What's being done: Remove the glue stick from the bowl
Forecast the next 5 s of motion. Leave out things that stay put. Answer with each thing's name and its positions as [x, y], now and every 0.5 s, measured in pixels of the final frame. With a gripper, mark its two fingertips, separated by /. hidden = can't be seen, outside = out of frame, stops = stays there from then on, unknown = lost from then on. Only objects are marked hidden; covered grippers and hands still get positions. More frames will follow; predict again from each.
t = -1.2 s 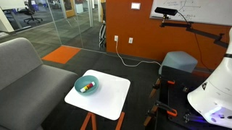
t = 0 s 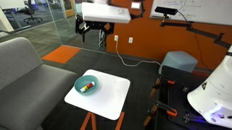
glue stick: [88, 87] [88, 87] [88, 87] [88, 87] [88, 87] [88, 87] [88, 87] [88, 87] [88, 87] [87, 87] [87, 79]
gripper: [103, 40]/[83, 40] [99, 61]/[83, 59] [95, 75]/[83, 71] [92, 75]/[80, 70] [94, 76]/[83, 70] [95, 80]/[87, 74] [90, 83]/[85, 79] [92, 83]/[87, 79] [94, 85]/[90, 81] [92, 85]/[90, 83] [91, 79]/[89, 77]

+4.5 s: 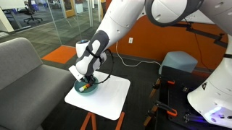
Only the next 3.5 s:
glue stick: [87, 87] [87, 79] [90, 71] [104, 74] [113, 81] [116, 85] [117, 86] [118, 86]
gripper: [92, 85]/[90, 83] [91, 78]/[89, 76] [95, 69]/[93, 67] [109, 72]/[108, 70] [117, 82]/[116, 80] [121, 85]/[120, 82] [123, 85]/[121, 81] [124, 83]/[120, 74]

